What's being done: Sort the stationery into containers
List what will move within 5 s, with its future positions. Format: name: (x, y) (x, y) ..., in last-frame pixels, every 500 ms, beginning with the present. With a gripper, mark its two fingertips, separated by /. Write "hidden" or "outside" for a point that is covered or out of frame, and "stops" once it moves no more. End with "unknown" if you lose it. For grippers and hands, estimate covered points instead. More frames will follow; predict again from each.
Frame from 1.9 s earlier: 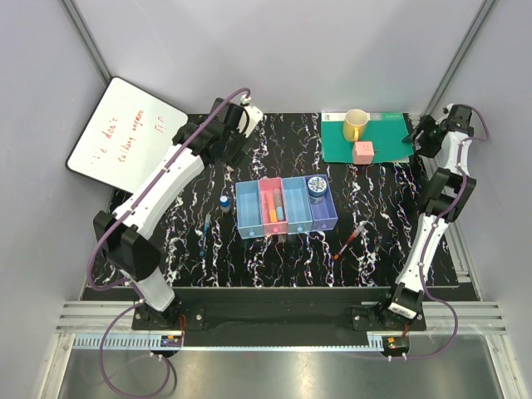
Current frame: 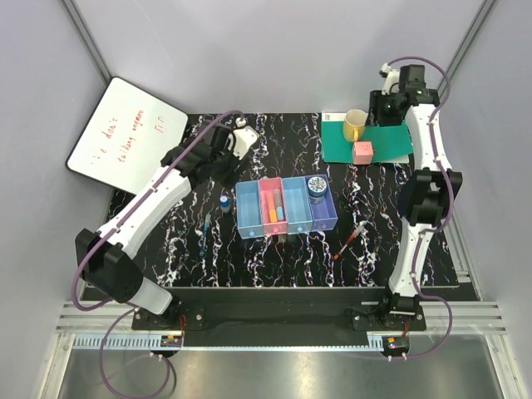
robot's left gripper: (218, 162)/(236, 179) (228, 186)/(244, 204) (233, 193)/(249, 210) (240, 194)/(257, 208) (244, 195)/(261, 208) (248, 192)/(265, 205) (252, 195)/(269, 207) (253, 199)/(269, 210) (252, 201)/(267, 211) (250, 195)/(265, 205) (253, 184)/(265, 195)
robot's right gripper: (366, 125)/(379, 124) (334, 156)/(348, 149) (321, 200)/(332, 190) (310, 203)/(320, 196) (310, 203)/(317, 198) (309, 204)/(316, 199) (309, 204)/(316, 200) (307, 204)/(314, 200) (305, 206)/(310, 202) (302, 200)/(307, 197) (303, 194)/(308, 192)

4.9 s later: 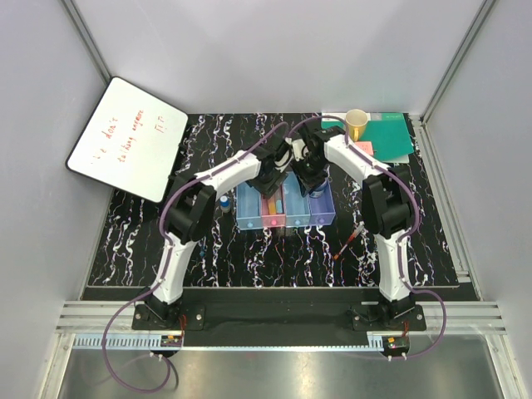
four-compartment organizer tray: (285, 199) (284, 190) (284, 180) stops
robot's left gripper: (252, 186)/(266, 197) (253, 175)/(266, 185) (253, 164)/(266, 174) (254, 163)/(267, 173) (253, 158)/(266, 168) (240, 142)/(262, 157) (209, 149)/(232, 153) (218, 154)/(238, 152) (219, 160)/(237, 158) (219, 161)/(237, 160) (219, 163)/(235, 162)
robot's right gripper: (303, 196)/(308, 194) (302, 185)/(307, 183) (301, 174)/(306, 172) (302, 173)/(306, 171) (302, 168)/(308, 165) (300, 156)/(317, 144) (310, 146)/(329, 132) (315, 153)/(334, 138) stops

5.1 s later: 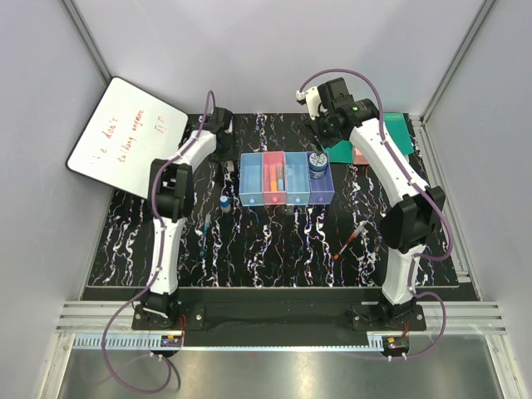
small beige eraser: (230, 165) (226, 167) (230, 161) (251, 150) (284, 162) (289, 165) hidden hidden hidden (322, 182) (322, 182)
robot's left gripper: (220, 163)/(234, 163) (225, 164)/(228, 164) (223, 155)/(226, 155) (258, 146)/(261, 147) (289, 154)/(291, 156) (298, 160)/(301, 162) (312, 169)/(313, 172) (319, 174)/(320, 177) (320, 167)/(328, 181) (287, 157)/(297, 169) (231, 179)/(243, 188)
robot's right gripper: (316, 150)/(333, 138) (315, 150)/(331, 138) (315, 149)/(331, 138) (327, 143)/(345, 131) (360, 129)/(390, 119) (367, 123)/(398, 114) (368, 124)/(400, 116) (371, 124)/(404, 116) (372, 128)/(404, 120) stops

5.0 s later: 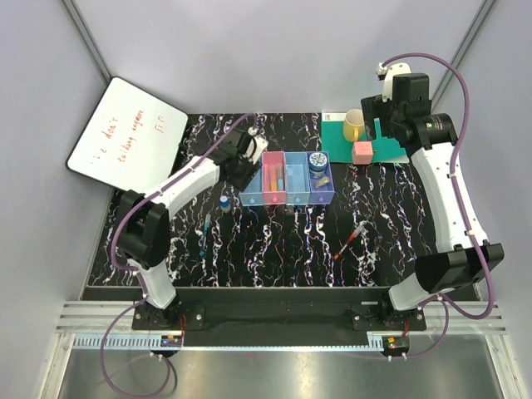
small blue-capped bottle: (224, 204) (224, 204) (224, 204) (224, 204) (224, 204) hidden (254, 164) stops
robot's left gripper: (231, 176)/(243, 185) (225, 190)/(237, 199) (218, 195)/(229, 203) (218, 195)/(227, 203) (222, 198)/(227, 202) (230, 161)/(236, 166) (251, 151)/(257, 154) (253, 156)/(259, 160) (253, 160)/(258, 164) (251, 157)/(259, 164) (249, 155)/(259, 164)
robot's right gripper: (375, 128)/(408, 120) (375, 128)/(408, 120) (373, 127)/(406, 119) (371, 127)/(404, 119) (369, 146)/(400, 138) (359, 211)/(385, 204) (350, 220)/(374, 218) (343, 223)/(366, 224) (342, 224)/(364, 226) stops

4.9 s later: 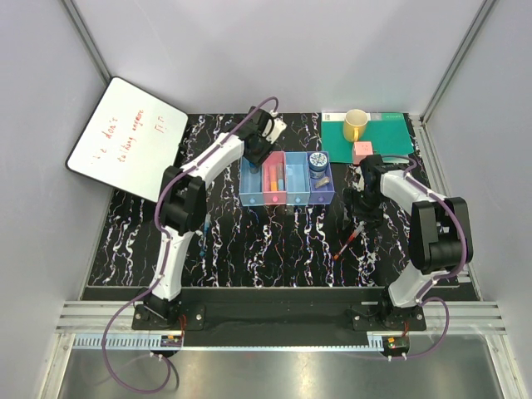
red pen: (349, 240) (349, 240) (349, 240) (350, 240) (351, 240) (350, 225) (355, 187) (357, 173) (360, 162) (358, 156) (349, 153)
robot's left gripper: (249, 156)/(259, 164) (246, 137)/(257, 146) (228, 132)/(241, 142) (207, 158)/(220, 167) (198, 177)/(210, 186) (194, 194)/(204, 201) (203, 210)/(209, 213) (204, 222)/(211, 225) (204, 220)/(213, 223) (206, 221)/(210, 222) (208, 220)/(209, 220)
robot's right gripper: (344, 227)/(364, 230) (344, 231)/(363, 234) (347, 232)/(360, 235) (352, 226)/(362, 228) (352, 226)/(355, 226) (350, 205)/(353, 206) (356, 166)/(359, 166) (359, 150)/(362, 150) (362, 141)/(365, 140) (362, 128)/(365, 128) (351, 127)/(354, 127)

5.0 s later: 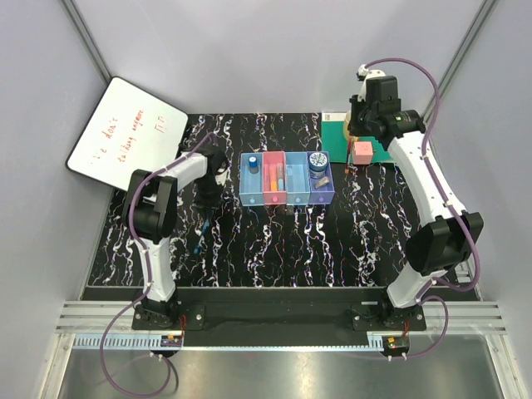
red pen: (349, 153) (321, 163) (301, 168) (292, 170) (289, 173) stops
blue pen: (203, 234) (216, 181) (231, 153) (247, 147) (262, 139) (268, 150) (290, 156) (297, 172) (295, 178) stops
robot's left gripper: (208, 220)/(209, 220) (219, 168)/(220, 168) (234, 127)/(235, 128) (250, 123)/(250, 123) (265, 113)/(266, 113) (269, 129)/(269, 129) (290, 133)/(291, 133) (299, 155)/(300, 155) (296, 168)/(299, 169) (295, 162)/(309, 163) (268, 119)/(295, 128)
robot's right gripper: (351, 127)/(354, 127) (312, 137)/(315, 137) (295, 147)/(297, 146) (291, 156)/(293, 155) (290, 163)/(299, 160) (306, 149)/(319, 145) (355, 117)/(373, 115) (347, 112)/(376, 107) (349, 102)/(379, 98) (349, 102)/(380, 97) (349, 122)/(379, 115)

